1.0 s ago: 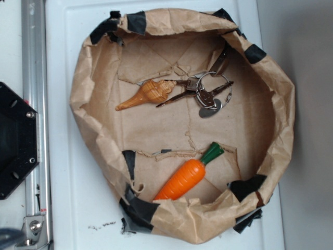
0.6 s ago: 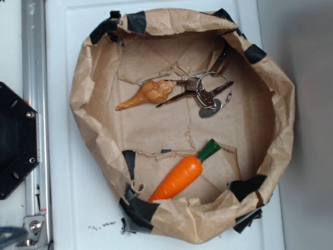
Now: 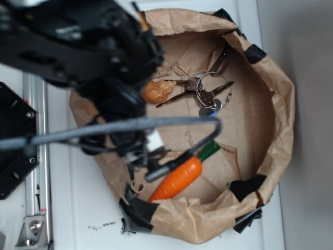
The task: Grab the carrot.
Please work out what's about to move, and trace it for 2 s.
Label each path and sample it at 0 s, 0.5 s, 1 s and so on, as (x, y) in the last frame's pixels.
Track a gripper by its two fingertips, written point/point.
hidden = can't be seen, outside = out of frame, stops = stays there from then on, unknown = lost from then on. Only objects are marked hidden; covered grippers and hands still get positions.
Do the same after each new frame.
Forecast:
orange toy carrot: (183, 172) (182, 173) (182, 174) (178, 178) (172, 158)
black robot gripper: (92, 142)/(129, 146) (164, 159)/(195, 162) (168, 162)/(194, 180) (170, 168)/(188, 190) (170, 146)/(183, 168)

